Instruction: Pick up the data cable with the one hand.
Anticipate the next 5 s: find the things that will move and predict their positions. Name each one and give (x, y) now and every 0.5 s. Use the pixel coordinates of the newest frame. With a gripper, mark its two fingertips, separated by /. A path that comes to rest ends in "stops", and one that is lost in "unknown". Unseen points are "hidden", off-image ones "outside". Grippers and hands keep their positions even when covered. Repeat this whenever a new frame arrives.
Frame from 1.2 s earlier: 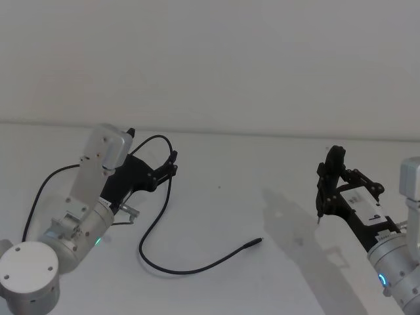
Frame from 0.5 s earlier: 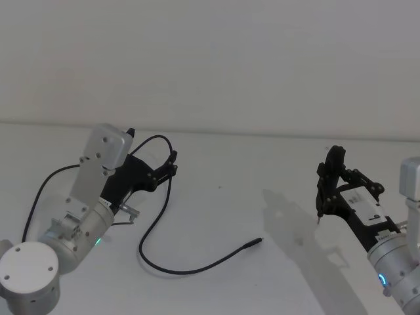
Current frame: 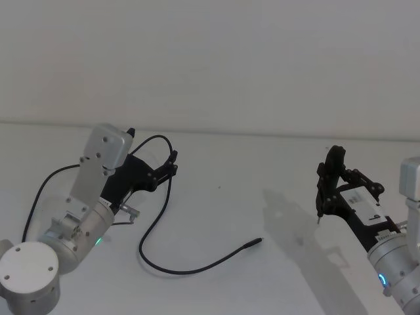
robot's left gripper: (133, 131)/(174, 153) (138, 133)/(177, 159) (148, 145)/(180, 181) (154, 169)/(178, 213) (158, 192)/(178, 240) (165, 217)/(184, 267) (172, 227)/(191, 277) (182, 232)/(201, 281) (189, 233)/(207, 279) (195, 230)/(214, 275) (201, 233)/(217, 268)

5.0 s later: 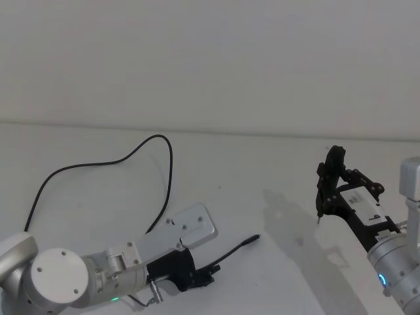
black data cable: (135, 207) (131, 203) (129, 200) (129, 199) (128, 191) (128, 183) (127, 176) stops
black voltage tester pen: (329, 180) (329, 180) (329, 180) (328, 178) (326, 168) (324, 157) (321, 147) (315, 137) (309, 127) (304, 120) (299, 117)
robot's left gripper: (201, 233)/(217, 268) (206, 243)/(212, 257) (207, 248)/(209, 251) (208, 244)/(209, 248) (209, 217)/(210, 220) (207, 195)/(208, 198) (205, 188)/(207, 191) stops
robot's right gripper: (322, 161)/(334, 158) (322, 161)/(334, 158) (322, 161)/(334, 158) (322, 161)/(334, 158) (323, 152)/(335, 149) (319, 139)/(331, 137) (318, 122)/(330, 119) (311, 110)/(323, 107) (304, 103)/(315, 99) (298, 96)/(309, 93) (293, 92)/(305, 89)

